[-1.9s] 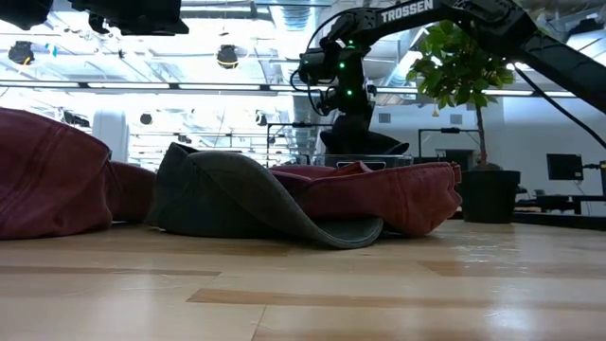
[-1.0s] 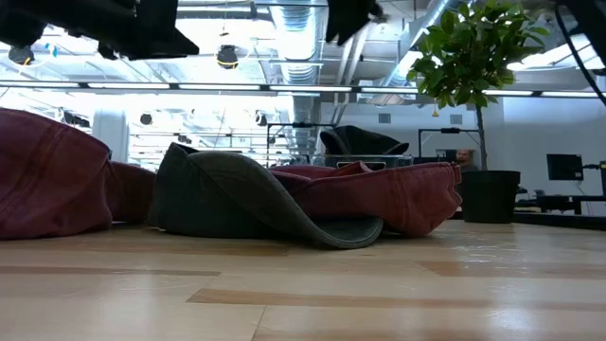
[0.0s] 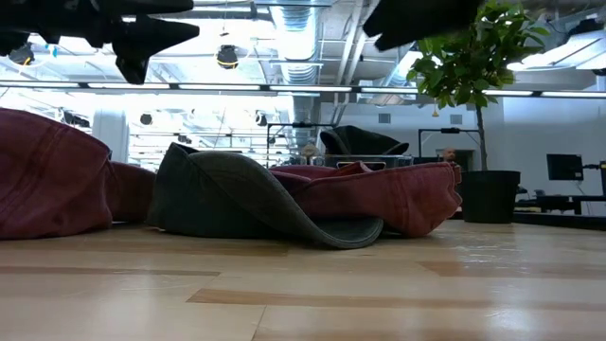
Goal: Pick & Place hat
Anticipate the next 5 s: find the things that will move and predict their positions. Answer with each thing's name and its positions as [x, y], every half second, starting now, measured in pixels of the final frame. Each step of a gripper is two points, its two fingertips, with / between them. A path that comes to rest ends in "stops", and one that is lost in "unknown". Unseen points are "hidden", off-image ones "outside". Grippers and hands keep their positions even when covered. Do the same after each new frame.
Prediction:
dark green baseball cap: [248, 197] [248, 197] [248, 197] [246, 191] [233, 158] [240, 112] [264, 73] [230, 115] [219, 113] [239, 49] [252, 11]
maroon baseball cap: [365, 199] [365, 199] [365, 199] [359, 197] [333, 185] [326, 165] [353, 143] [326, 167] [305, 177] [300, 168] [310, 170]
robot's left gripper: [197, 28]/[191, 5] [190, 2]/outside outside outside stops
robot's right gripper: [363, 39]/[374, 53] [278, 7]/[291, 46] [274, 135]/[284, 142] [267, 194]/[281, 189] [271, 201]/[272, 201] [314, 35]/[315, 36] outside [306, 49]/[306, 50] [292, 11]/[292, 12] outside outside

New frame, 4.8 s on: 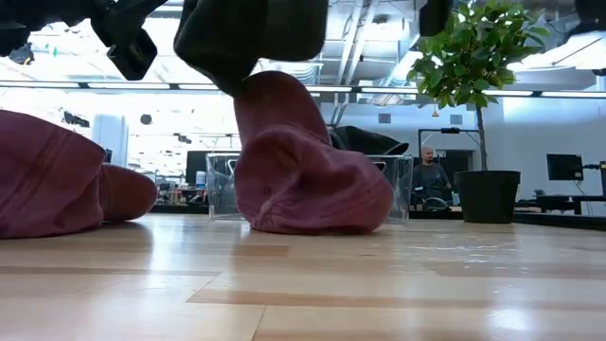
dark green baseball cap: [248, 14] [259, 7] [270, 0] [317, 5] [304, 0] [308, 0] [300, 0] [310, 0] [332, 0] [334, 0] [323, 0]
maroon baseball cap: [305, 167] [318, 175] [331, 184] stops

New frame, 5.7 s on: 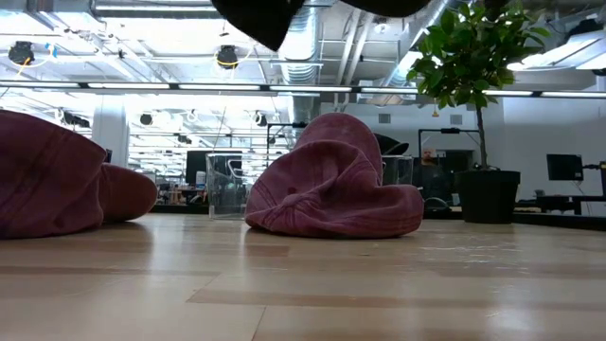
dark green baseball cap: [308, 0] [320, 0] [329, 0] [336, 0] hidden hidden hidden hidden hidden hidden hidden

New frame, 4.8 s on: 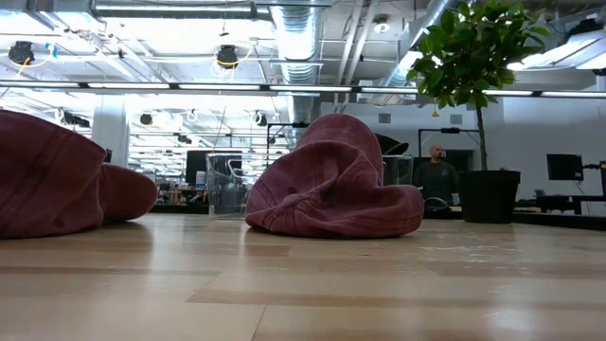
dark green baseball cap: hidden hidden hidden hidden [333, 6] [360, 25] [363, 7] [347, 0] [330, 0] [329, 0] [334, 0]
robot's left gripper: outside outside outside outside outside outside [263, 30]/[264, 11] [263, 23]/[263, 2] [259, 15]/outside [253, 9]/outside [251, 3]/outside
robot's right gripper: outside outside outside outside outside [444, 1]/[444, 1] outside outside outside outside outside

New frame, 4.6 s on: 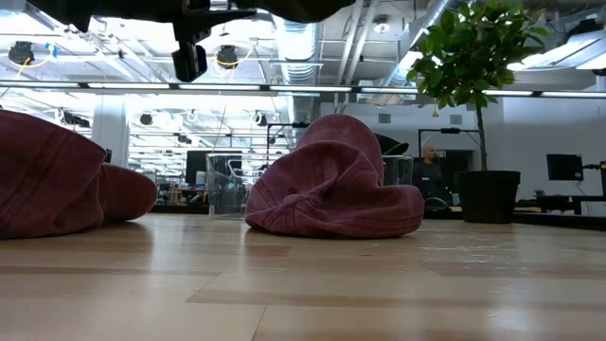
dark green baseball cap: [329, 0] [335, 0] [334, 0] [332, 0] [329, 0] [329, 0] [333, 0] [336, 28] [261, 61] [201, 86] [178, 95]
robot's left gripper: [252, 10]/outside [251, 2]/outside outside outside [246, 18]/outside [246, 10]/outside [250, 9]/[250, 8] [249, 4]/[249, 3] outside outside outside

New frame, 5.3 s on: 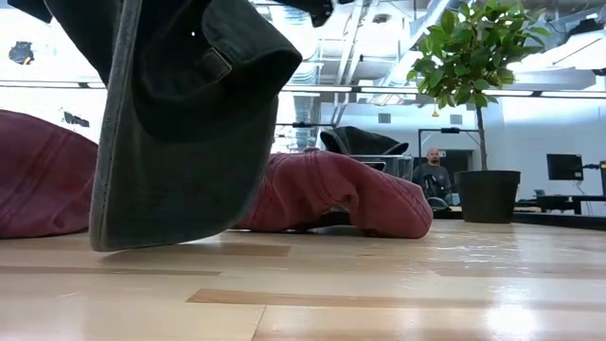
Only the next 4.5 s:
dark green baseball cap: [178, 95] [178, 95] [177, 95] [174, 97] [175, 95] [180, 97] [208, 101] [270, 104] [315, 105] [292, 100]
maroon baseball cap: [328, 195] [328, 195] [328, 195] [328, 195] [328, 195] [328, 195] [335, 195] [371, 192] [399, 190] [395, 190]
robot's right gripper: outside outside outside/[208, 7] outside outside outside outside outside [300, 4]/[300, 4] outside

